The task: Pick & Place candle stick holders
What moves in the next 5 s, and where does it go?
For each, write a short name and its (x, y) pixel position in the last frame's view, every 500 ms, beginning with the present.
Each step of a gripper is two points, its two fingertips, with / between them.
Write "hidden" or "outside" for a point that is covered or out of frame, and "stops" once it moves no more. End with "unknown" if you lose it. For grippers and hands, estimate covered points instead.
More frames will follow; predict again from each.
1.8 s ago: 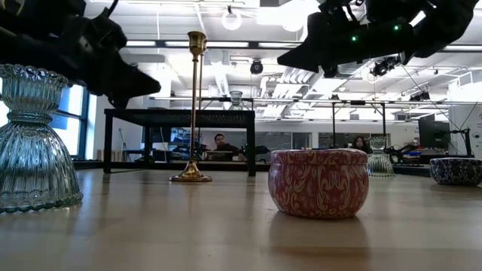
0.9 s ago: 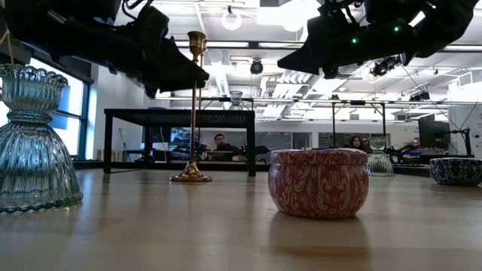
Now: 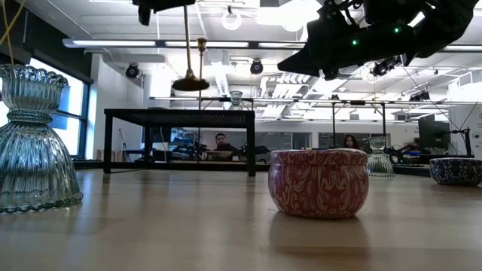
tall brass candlestick: (187, 34) (191, 53) (195, 69) stops
robot's left gripper: (195, 2)/(195, 2) (197, 35)/(198, 35) (201, 53)/(201, 52) (203, 59)/(203, 59) (201, 61)/(203, 60) (201, 60)/(203, 59) (198, 57)/(200, 56) (195, 59)/(202, 55) (178, 39)/(180, 36) (167, 49)/(167, 49) (162, 64)/(161, 63)
robot's right gripper: (277, 67)/(277, 67) (277, 67)/(277, 67) (277, 67)/(277, 67) (277, 67)/(277, 68) (277, 68)/(277, 68) (277, 68)/(277, 68) (277, 69)/(277, 69) (277, 69)/(277, 69) (278, 70)/(278, 70) (279, 69)/(279, 69) (355, 98)/(355, 99)

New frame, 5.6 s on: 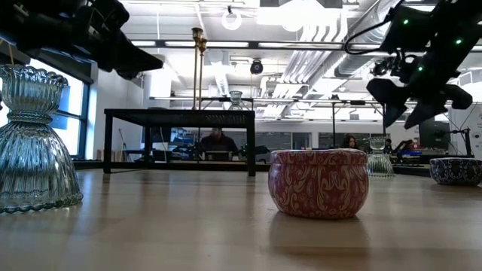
ribbed glass candle holder: (378, 157) (378, 157) (377, 156) (351, 142) (291, 110) (241, 88) (237, 97) stops
robot's left gripper: (162, 64)/(161, 63) (161, 66)/(160, 66) (160, 68)/(160, 67) (162, 66)/(162, 65) (163, 75)/(163, 75) (158, 87)/(158, 86) stops
robot's right gripper: (385, 127)/(404, 128) (369, 139)/(396, 139) (364, 149)/(382, 148) (355, 137)/(367, 138) (286, 61)/(296, 66) (231, 79)/(240, 80) (230, 87)/(238, 89) (228, 88)/(236, 89) (225, 93)/(233, 94) (226, 93)/(236, 93) (223, 89)/(235, 90)

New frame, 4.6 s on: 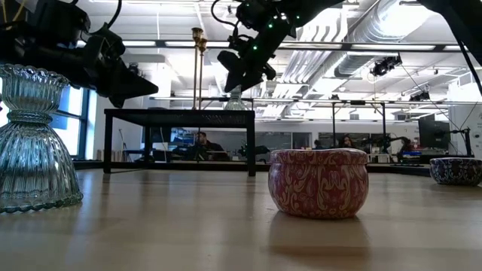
robot's left gripper: (157, 88)/(157, 88) (157, 90)/(157, 89) (157, 90)/(156, 89) (152, 97)/(152, 97) (152, 98)/(152, 98) (152, 99)/(151, 98) stops
robot's right gripper: (225, 92)/(236, 93) (224, 87)/(236, 87) (240, 59)/(243, 58) (245, 72)/(245, 72) (350, 92)/(350, 92) (455, 125)/(459, 125) (454, 137)/(477, 134) (438, 147)/(459, 141) (452, 151)/(461, 146) (465, 142)/(466, 142) (473, 159)/(473, 158)

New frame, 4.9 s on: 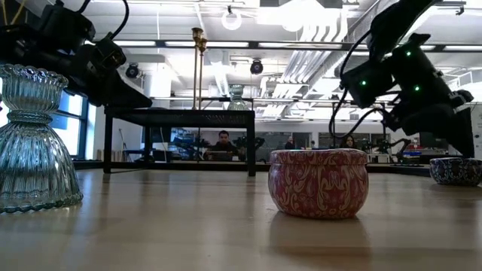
dark patterned candle tin: (456, 172) (449, 172) (443, 172) (443, 172) (445, 172) (432, 165) (349, 107) (250, 139) (210, 161) (203, 166) (200, 168)
robot's right gripper: (477, 155)/(477, 155) (443, 159)/(443, 159) (436, 141)/(441, 141) (426, 160)/(445, 154) (444, 182)/(460, 172) (444, 189)/(456, 181) (342, 118)/(355, 124) (225, 156)/(237, 154) (209, 182)/(221, 176) (197, 180)/(211, 173) (191, 154)/(203, 149)

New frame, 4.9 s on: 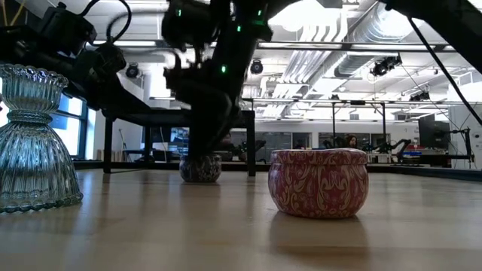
dark patterned candle tin: (200, 168) (200, 168) (200, 168) (200, 168) (200, 168) (200, 168) (196, 167) (194, 167) (195, 167) (196, 167) (175, 112)
robot's left gripper: (149, 109)/(149, 108) (146, 114)/(145, 114) (144, 112)/(144, 111) (153, 98)/(152, 97) (179, 124)/(175, 114) (192, 148)/(191, 144) (199, 161)/(200, 164) (202, 164)/(201, 166) (200, 168)/(200, 169) (201, 167)/(200, 168) (184, 120)/(181, 111)
robot's right gripper: (193, 164)/(205, 158) (239, 150)/(240, 140) (265, 111)/(266, 112) (300, 79)/(300, 79) (303, 85)/(303, 85) stops

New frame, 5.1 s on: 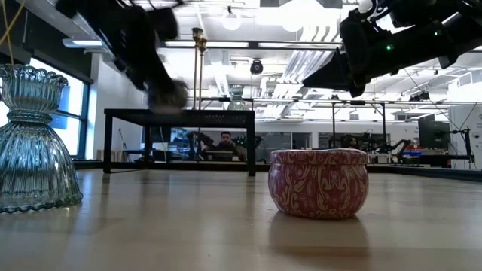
dark patterned candle tin: (167, 97) (139, 72) (145, 96) (149, 104) stops
robot's left gripper: (175, 103)/(172, 92) (140, 75)/(148, 71) (144, 100)/(154, 98) (147, 103)/(158, 102) (150, 110)/(161, 109) (146, 110)/(158, 111) (145, 106)/(159, 107) (144, 86)/(155, 85) (140, 97)/(140, 97) (143, 106)/(143, 106) (142, 102)/(142, 102)

